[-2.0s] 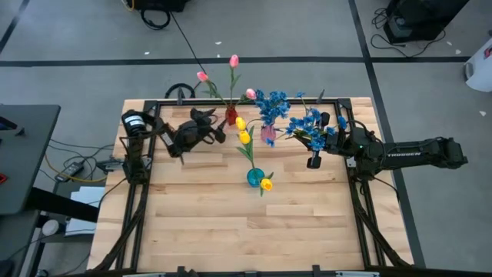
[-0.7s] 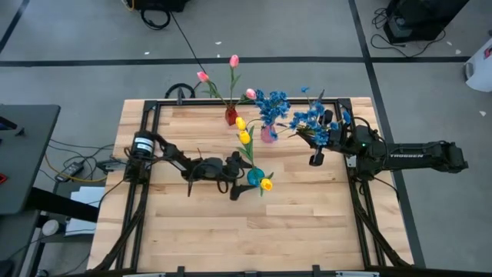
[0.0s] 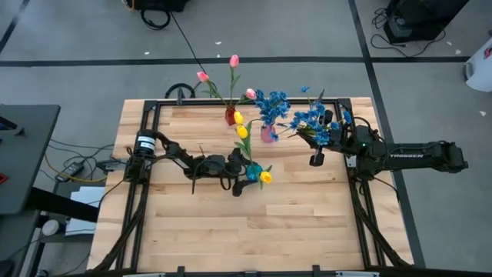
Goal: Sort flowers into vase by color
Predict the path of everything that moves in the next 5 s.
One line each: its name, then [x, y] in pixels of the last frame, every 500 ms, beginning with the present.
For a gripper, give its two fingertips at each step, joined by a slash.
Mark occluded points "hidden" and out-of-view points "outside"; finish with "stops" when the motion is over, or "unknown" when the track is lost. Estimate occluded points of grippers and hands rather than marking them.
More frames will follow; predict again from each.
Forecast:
teal glass vase: [254, 172] [226, 154] [204, 131] [198, 120] [200, 116] [204, 118] stops
yellow tulips: [248, 146] [209, 132] [183, 112] [177, 99] [182, 92] [186, 94] stops
robot's left gripper: [256, 165]/[258, 180] [228, 147]/[234, 160] [201, 122]/[213, 131] [190, 111]/[204, 115] [190, 108]/[204, 112] [201, 111]/[214, 117] [199, 112]/[213, 120] [198, 119]/[212, 129] [216, 138]/[226, 154] [246, 137]/[256, 152] [260, 128]/[272, 142]

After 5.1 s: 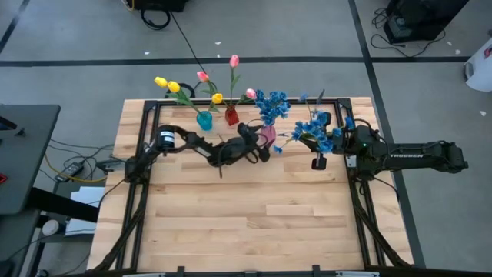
pink glass vase: [268, 134] [269, 135] [274, 148] [265, 159] [264, 168] [265, 168] [265, 168] [266, 168] [267, 169] [269, 170] [267, 174]
blue flower bunch: [271, 108] [272, 109] [277, 122] [267, 133] [264, 142] [264, 143] [264, 144] [260, 146] [251, 149] [244, 149] [254, 152]
blue flower bunch: [312, 132] [311, 134] [306, 135] [294, 153] [285, 164] [283, 162] [281, 159] [280, 157] [284, 157] [289, 156] [288, 152]
robot's left gripper: [262, 126]/[273, 139] [267, 127]/[276, 138] [276, 144]/[280, 156] [268, 153]/[270, 166] [266, 162]/[268, 175] [266, 162]/[268, 175] [267, 163]/[268, 176] [267, 163]/[268, 176] [268, 159]/[271, 172] [267, 163]/[269, 176] [266, 168]/[267, 181]
robot's right gripper: [297, 137]/[297, 135] [296, 138]/[296, 136] [296, 142]/[296, 141] [285, 160]/[285, 158] [276, 164]/[276, 162] [276, 161]/[276, 159] [273, 160]/[273, 158] [272, 159]/[272, 157] [272, 162]/[272, 160] [271, 161]/[271, 159] [279, 159]/[279, 157]

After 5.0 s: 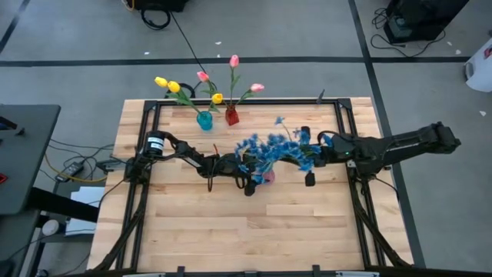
blue flower bunch: [288, 152] [286, 155] [285, 157] [286, 158] [283, 163] [282, 164] [272, 164] [265, 160] [269, 159] [270, 158] [270, 153]
robot's right gripper: [279, 159]/[279, 157] [281, 167]/[281, 165] [280, 166]/[280, 164] [280, 168]/[280, 166] [277, 172]/[277, 170] [274, 169]/[274, 167] [269, 168]/[268, 166] [262, 166]/[262, 164] [266, 171]/[266, 163] [265, 169]/[265, 163] [264, 164]/[264, 162]

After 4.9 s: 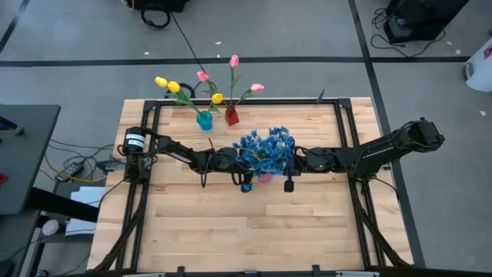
robot's left gripper: [266, 166]/[266, 172] [266, 164]/[266, 171] [266, 164]/[266, 171] [266, 164]/[266, 171] [266, 164]/[266, 170] [266, 164]/[266, 170] [266, 163]/[266, 170] [265, 159]/[266, 171] [240, 152]/[242, 165] [206, 141]/[210, 154] [200, 144]/[203, 157]
robot's right gripper: [265, 164]/[265, 163] [261, 167]/[261, 163] [268, 169]/[268, 157] [264, 165]/[264, 162] [263, 166]/[263, 161] [271, 170]/[271, 157] [284, 166]/[285, 153] [291, 161]/[292, 148] [299, 155]/[301, 142] [316, 143]/[318, 132] [311, 150]/[312, 140]

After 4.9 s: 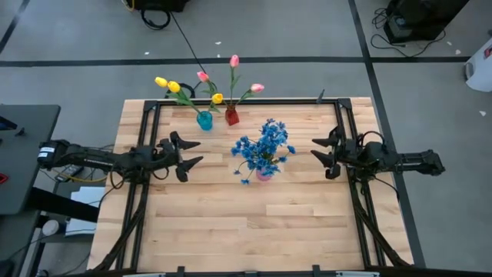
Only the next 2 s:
robot's left gripper: [201, 144]/[203, 157] [200, 144]/[204, 157] [199, 143]/[202, 156] [188, 136]/[190, 150] [187, 136]/[189, 149]

